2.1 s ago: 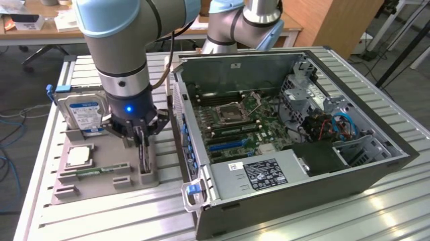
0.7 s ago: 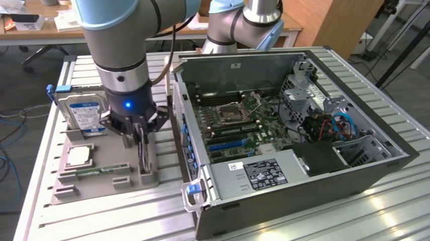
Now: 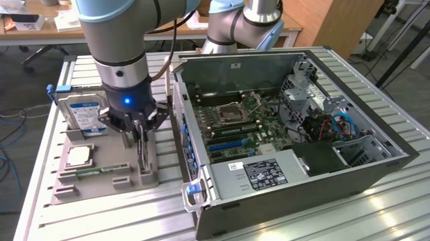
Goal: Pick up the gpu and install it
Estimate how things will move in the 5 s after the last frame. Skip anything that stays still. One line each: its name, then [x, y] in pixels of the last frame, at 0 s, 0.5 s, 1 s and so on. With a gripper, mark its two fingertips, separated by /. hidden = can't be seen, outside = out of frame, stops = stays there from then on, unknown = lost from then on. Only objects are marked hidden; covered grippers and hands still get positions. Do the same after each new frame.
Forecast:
graphics card: [142, 143] [142, 142] [141, 140] [141, 138] [141, 135] [140, 132] [139, 130] [139, 127] [138, 124] [138, 120] [137, 115]
black two-finger gripper: [136, 141]/[146, 140] [136, 139]/[146, 139] [135, 138]/[146, 137] [135, 135]/[145, 134] [134, 132]/[145, 132] [134, 129]/[144, 129] [133, 126]/[143, 126] [133, 123]/[143, 123] [132, 120]/[142, 120] [132, 116]/[142, 116] [131, 112]/[142, 111]

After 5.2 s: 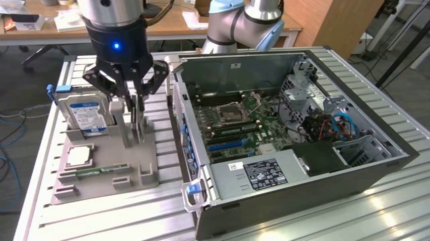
graphics card: [137, 114] [137, 110] [137, 106] [137, 101] [137, 96] [136, 90] [136, 85] [136, 81] [136, 78] [137, 76] [140, 76]
black two-finger gripper: [130, 110]/[142, 110] [130, 106]/[142, 105] [130, 101]/[142, 100] [130, 96]/[141, 96] [129, 90]/[141, 89] [129, 84]/[141, 83] [128, 78]/[141, 77] [128, 74]/[141, 74] [128, 70]/[141, 70] [129, 69]/[142, 69] [132, 69]/[146, 68]

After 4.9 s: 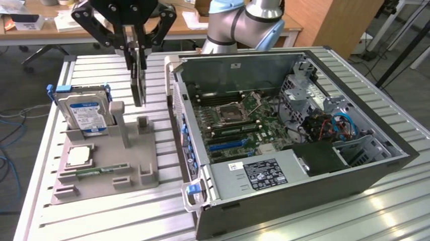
graphics card: [138, 76] [148, 75] [159, 74] [170, 73] [181, 73] [193, 72] [204, 71] [215, 70] [225, 69] [235, 69] [243, 68]
black two-finger gripper: [130, 69]/[144, 68] [141, 68]/[154, 68] [152, 68]/[165, 67] [163, 67]/[176, 66] [175, 66]/[187, 66] [187, 66]/[199, 65] [198, 65]/[210, 64] [208, 64]/[220, 64] [219, 64]/[230, 63] [229, 63]/[241, 62] [237, 63]/[249, 62]

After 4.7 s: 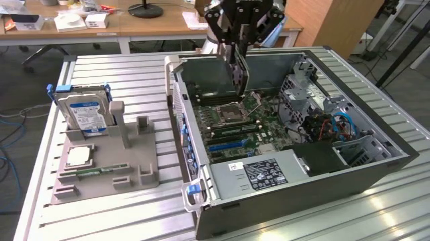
graphics card: [239, 68] [246, 68] [253, 68] [261, 67] [265, 67] [267, 67] stops
black two-finger gripper: [233, 63]/[245, 62] [240, 63]/[252, 62] [247, 62]/[259, 62] [255, 62]/[265, 61] [258, 62]/[269, 61] [261, 62]/[272, 61] stops

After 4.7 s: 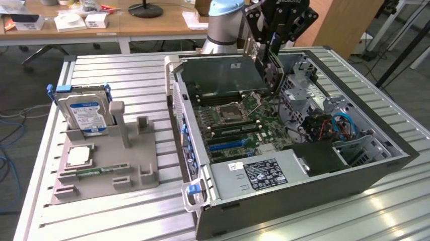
graphics card: [269, 67] [268, 66] [267, 66] [265, 65] [264, 65] [263, 64] [261, 64] [260, 63] [258, 63] [257, 62] [255, 61]
black two-finger gripper: [263, 62]/[273, 61] [262, 61]/[273, 60] [262, 61]/[272, 60] [261, 61]/[271, 59] [261, 61]/[270, 59] [260, 61]/[269, 58] [260, 61]/[268, 58] [260, 60]/[267, 57] [259, 60]/[266, 57] stops

